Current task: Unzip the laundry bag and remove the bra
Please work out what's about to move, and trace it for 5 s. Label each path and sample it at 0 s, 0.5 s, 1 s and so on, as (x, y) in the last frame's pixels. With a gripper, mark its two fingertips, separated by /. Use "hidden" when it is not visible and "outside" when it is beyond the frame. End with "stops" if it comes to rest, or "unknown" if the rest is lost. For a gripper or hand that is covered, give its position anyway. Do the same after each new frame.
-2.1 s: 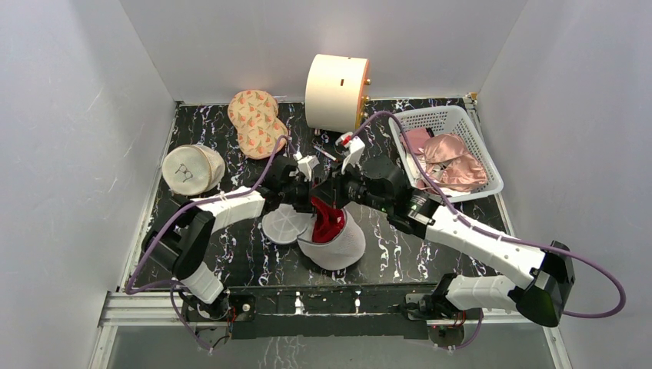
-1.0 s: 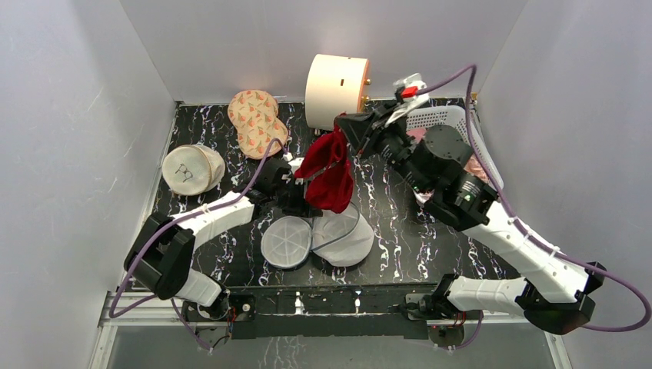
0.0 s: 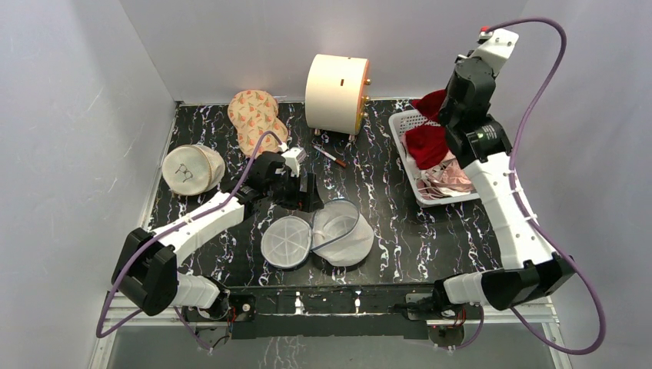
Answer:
red bra: (431, 133) (467, 147) (463, 150) stops
robot's left gripper: (304, 201)/(324, 206) (302, 200)/(323, 205) (301, 200)/(322, 205) (301, 201)/(321, 206) (296, 200)/(319, 205) (284, 205)/(309, 210) (246, 195)/(276, 195) (192, 148)/(230, 145) (189, 155)/(227, 152) stops
robot's right gripper: (471, 71)/(471, 71) (448, 114)/(448, 114) (410, 133)/(410, 133) (409, 123)/(413, 124) (411, 111)/(435, 119) (355, 146)/(378, 145) (297, 196)/(315, 183) (257, 240)/(269, 229) (253, 259)/(261, 251) (260, 259)/(265, 251) (264, 254)/(265, 253)

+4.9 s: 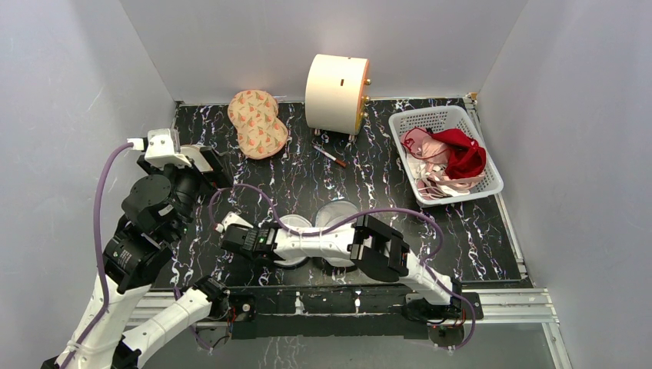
white mesh laundry bag with grey zipper: (319, 235) (320, 235) (327, 227) (331, 217) (318, 188) (312, 195) (318, 193) (319, 207) stops
robot's left gripper: (191, 156)/(228, 152) (192, 156)/(229, 152) (198, 157)/(234, 153) (210, 158)/(245, 156) (213, 159)/(248, 156) (219, 159)/(254, 157) (221, 159)/(256, 157) (228, 160)/(261, 158) (238, 163)/(271, 162) (253, 164)/(284, 164) (245, 128)/(280, 132)
robot's right gripper: (262, 256)/(267, 248) (266, 251)/(266, 251) (279, 201)/(279, 201) (297, 162)/(297, 162) (286, 150)/(286, 150) (307, 173)/(307, 173) (342, 182)/(342, 182) (345, 197)/(345, 197) (340, 194)/(343, 194) (362, 162)/(382, 163) (421, 122)/(455, 123)

